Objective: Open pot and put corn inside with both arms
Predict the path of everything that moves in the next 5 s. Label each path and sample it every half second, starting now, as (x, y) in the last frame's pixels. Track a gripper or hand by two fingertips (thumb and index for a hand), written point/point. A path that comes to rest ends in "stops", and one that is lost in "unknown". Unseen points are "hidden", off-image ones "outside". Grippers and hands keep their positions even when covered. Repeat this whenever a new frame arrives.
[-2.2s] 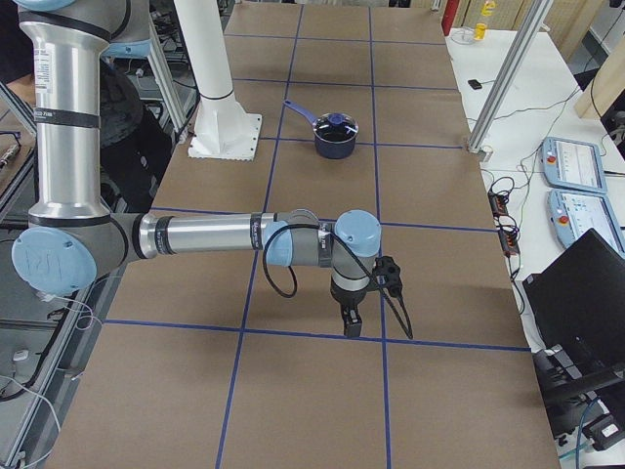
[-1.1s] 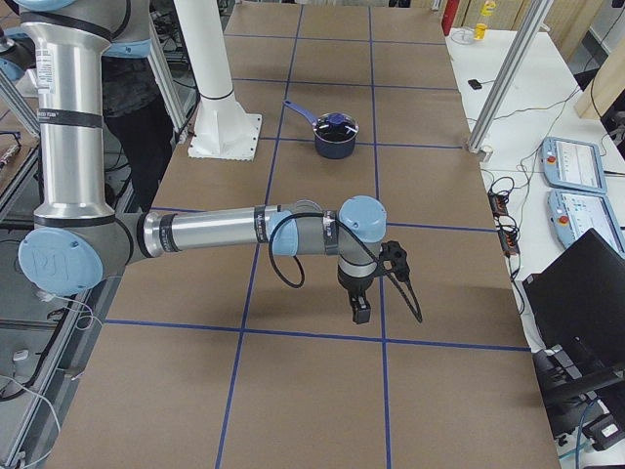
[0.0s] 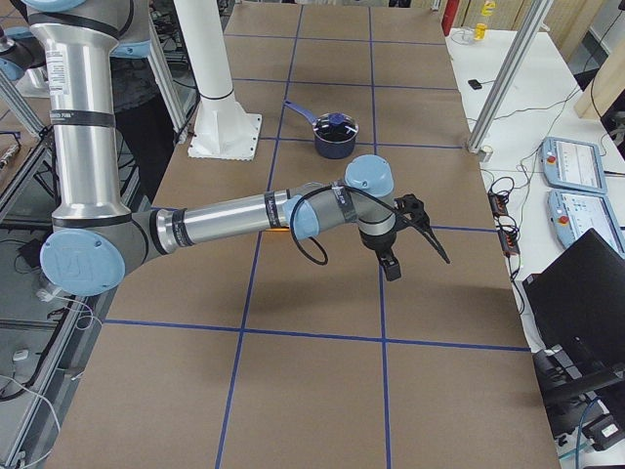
glass lid with blue knob: (335, 125) (335, 125) (335, 125) (335, 125) (335, 125) (335, 123) (333, 107) (333, 90) (337, 73) (341, 55) (342, 56)
robot's left gripper: (366, 3)/(358, 6) (365, 40)/(363, 46) (346, 78)/(347, 87) (337, 111)/(339, 124) (335, 116)/(337, 130) (335, 120)/(336, 130) (331, 108)/(332, 117) (336, 76)/(333, 85) (345, 47)/(340, 54) (343, 42)/(336, 47) (345, 53)/(337, 57)
robot's right gripper: (376, 247)/(391, 275) (376, 237)/(386, 266) (374, 238)/(384, 266) (374, 238)/(384, 267) (374, 239)/(383, 267) (373, 239)/(383, 267) (374, 238)/(384, 266) (374, 236)/(383, 265) (371, 227)/(379, 255) stops

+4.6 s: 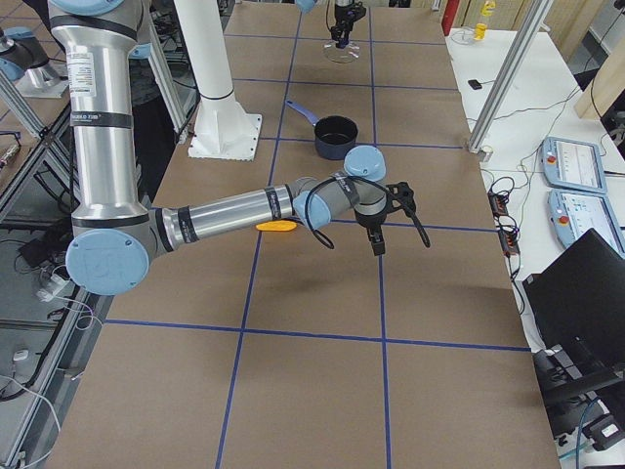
yellow corn cob: (275, 225) (275, 225) (275, 225) (275, 225) (275, 225) (275, 225) (275, 225) (275, 225) (278, 222) (299, 190) (320, 158)
robot's left gripper: (343, 45)/(336, 50) (345, 54)/(337, 58) (347, 53)/(338, 58) (361, 20)/(353, 27) outside outside stops
robot's right gripper: (370, 225)/(377, 252) (370, 225)/(378, 252) (369, 225)/(377, 252) (366, 219)/(374, 245) (339, 202)/(343, 228) (310, 204)/(310, 226) (287, 208)/(285, 228) (276, 219)/(275, 232) (278, 219)/(278, 227) (296, 197)/(297, 205) (321, 156)/(321, 163)

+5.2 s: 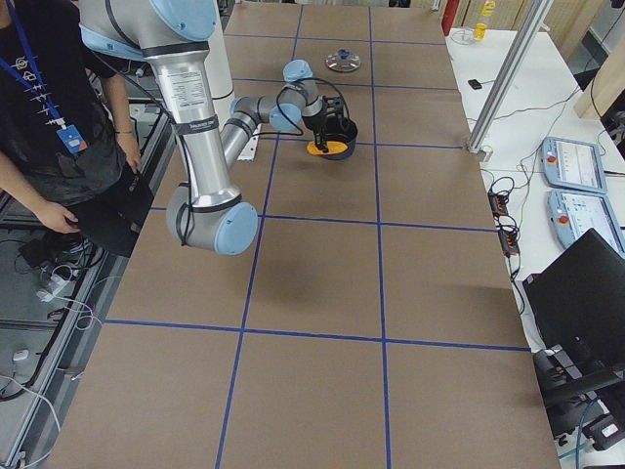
yellow corn cob: (327, 148) (334, 138) (340, 131) (334, 140) hidden (334, 140) stops
human hand on the left: (77, 219)/(79, 231) outside outside (59, 328)/(61, 338) (100, 260)/(103, 267) outside outside outside outside outside outside
human hand on the right: (134, 172)/(139, 168) (97, 207)/(106, 205) (64, 238)/(76, 238) outside outside outside outside outside outside outside outside
robot's right gripper: (327, 143)/(328, 150) (341, 124)/(341, 130) (345, 115)/(345, 129) (378, 117)/(380, 134) (414, 166)/(424, 187) (398, 248)/(411, 277) (357, 306)/(367, 341) (354, 309)/(360, 346) (352, 312)/(357, 349) stops

